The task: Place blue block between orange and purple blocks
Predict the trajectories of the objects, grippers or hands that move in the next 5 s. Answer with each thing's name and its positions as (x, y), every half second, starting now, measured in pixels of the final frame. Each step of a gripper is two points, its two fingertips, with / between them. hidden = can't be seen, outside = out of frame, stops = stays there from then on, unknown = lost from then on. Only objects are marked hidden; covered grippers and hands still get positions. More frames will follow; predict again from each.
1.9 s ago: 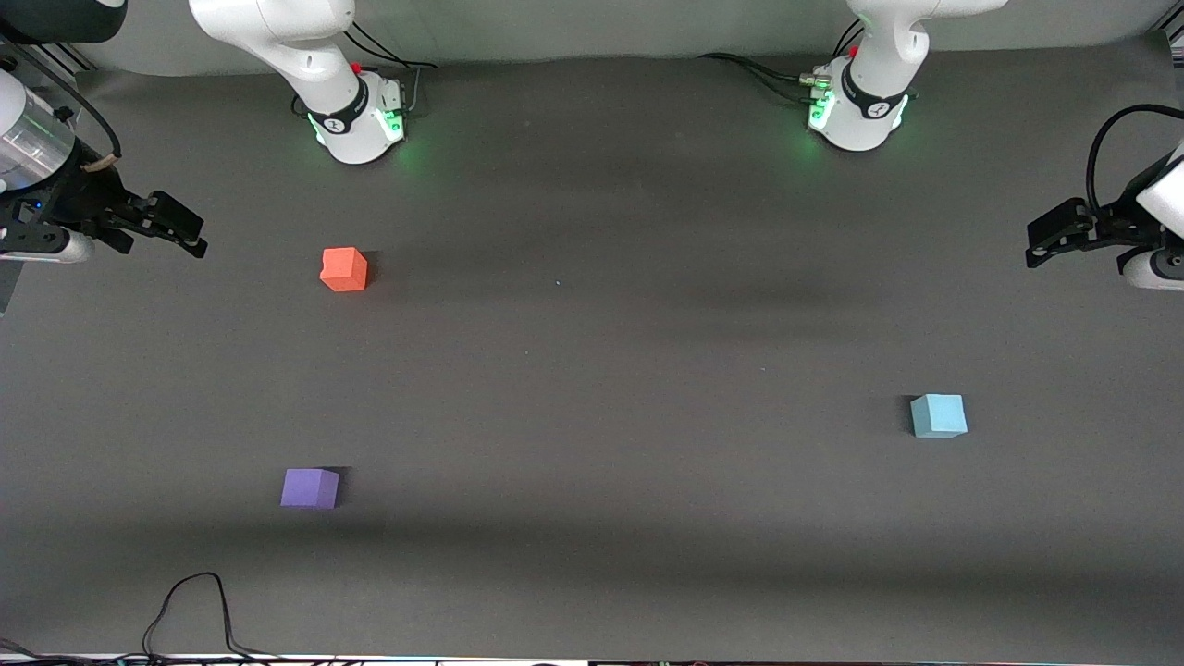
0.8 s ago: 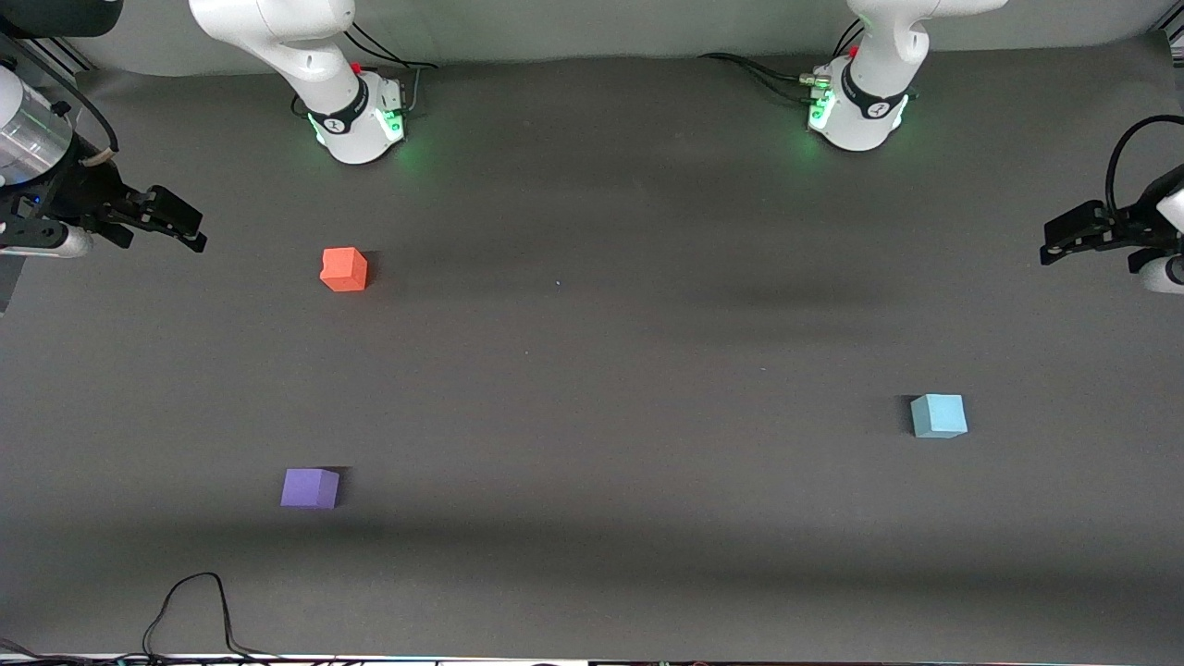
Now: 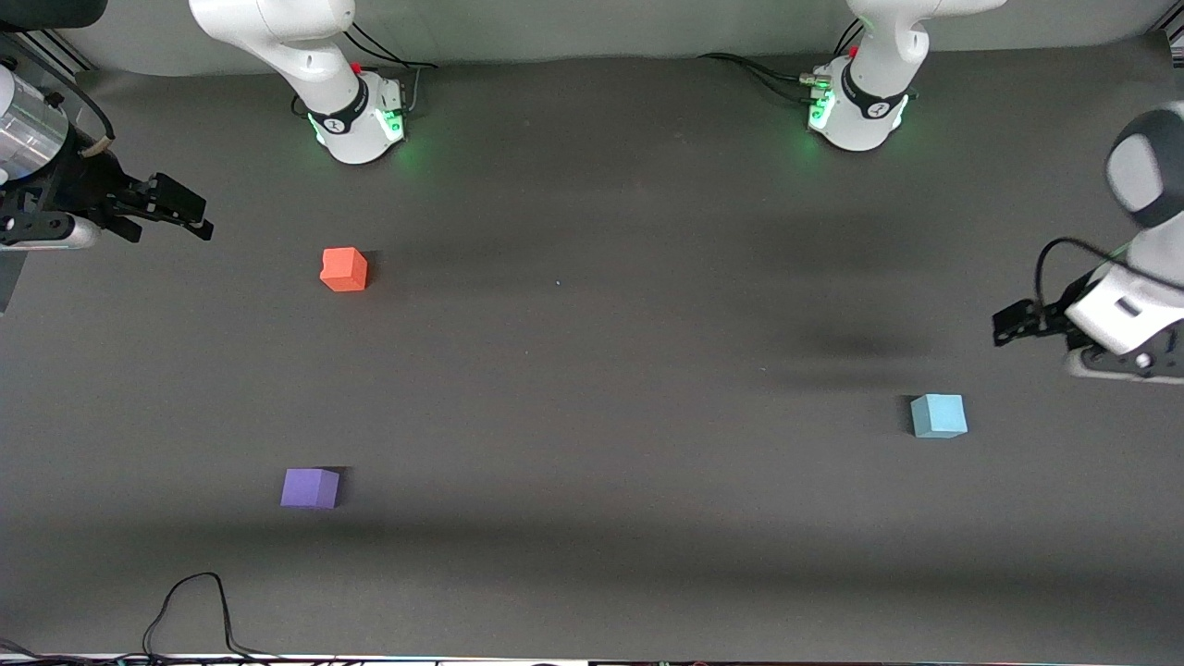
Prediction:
light blue block: (938, 416) (938, 416) (938, 416) (938, 416) (940, 418) hidden hidden hidden (561, 317) (552, 321) (551, 322)
robot's left gripper: (997, 343)/(1064, 348) (940, 389)/(997, 393) (920, 408)/(973, 412) (919, 423)/(970, 426) (927, 428)/(957, 429) (973, 419)/(1008, 420) (848, 394)/(886, 392) (616, 341)/(650, 335) (540, 322)/(568, 318) (533, 330)/(568, 327) (534, 349)/(587, 341)
robot's right gripper: (140, 235)/(208, 234) (141, 235)/(208, 233) (141, 235)/(208, 233) (141, 235)/(208, 233) (130, 232)/(197, 232) (125, 228)/(192, 228) (125, 228)/(193, 228) (131, 229)/(198, 228) (145, 233)/(210, 233) (152, 239)/(216, 239) (191, 243)/(256, 241)

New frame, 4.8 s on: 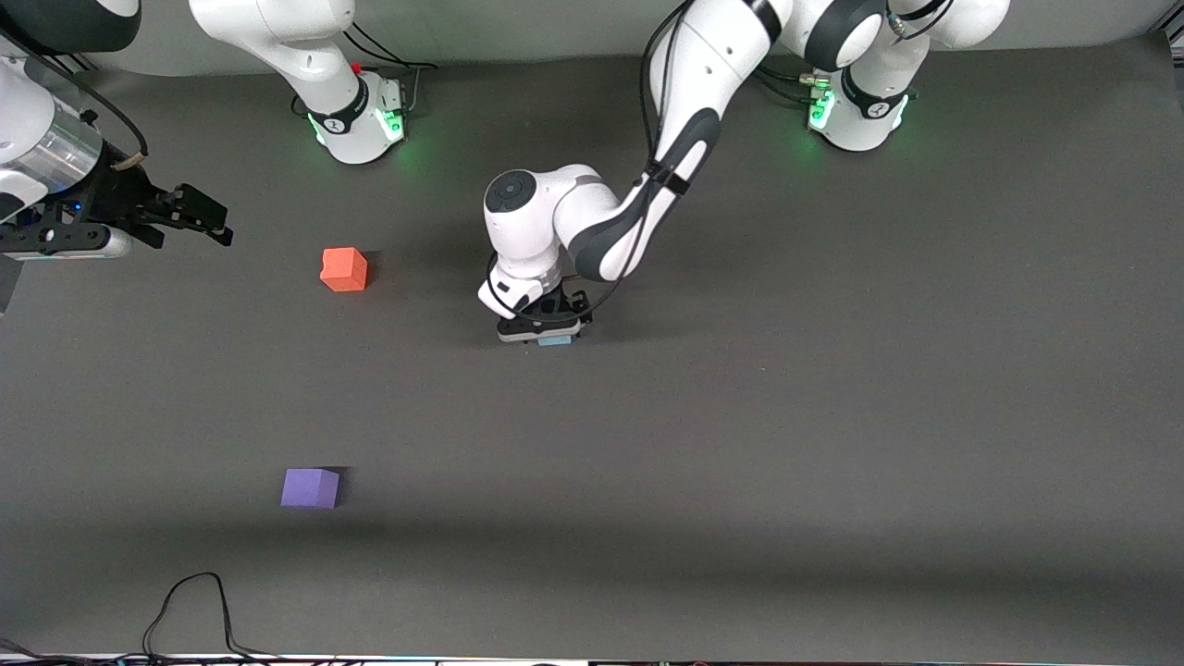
light blue block: (551, 322) (551, 322) (551, 322) (551, 322) hidden hidden (398, 333) (342, 338) (311, 352) (327, 368) (329, 370)
robot's left gripper: (525, 339)/(573, 333) (621, 384)/(681, 376) (904, 420)/(968, 417) (1042, 354)/(1118, 356) (1057, 304)/(1141, 310) (1048, 282)/(1134, 289) (1045, 268)/(1131, 274) (1047, 268)/(1134, 273) (1046, 267)/(1132, 272) stops
robot's right gripper: (162, 241)/(227, 239) (280, 249)/(347, 244) (433, 300)/(490, 294) (513, 312)/(562, 313) (518, 321)/(563, 324) (527, 328)/(554, 330) (458, 328)/(488, 331) (287, 339)/(318, 339) (304, 355)/(331, 355) (310, 371)/(336, 372) (302, 370)/(341, 371)

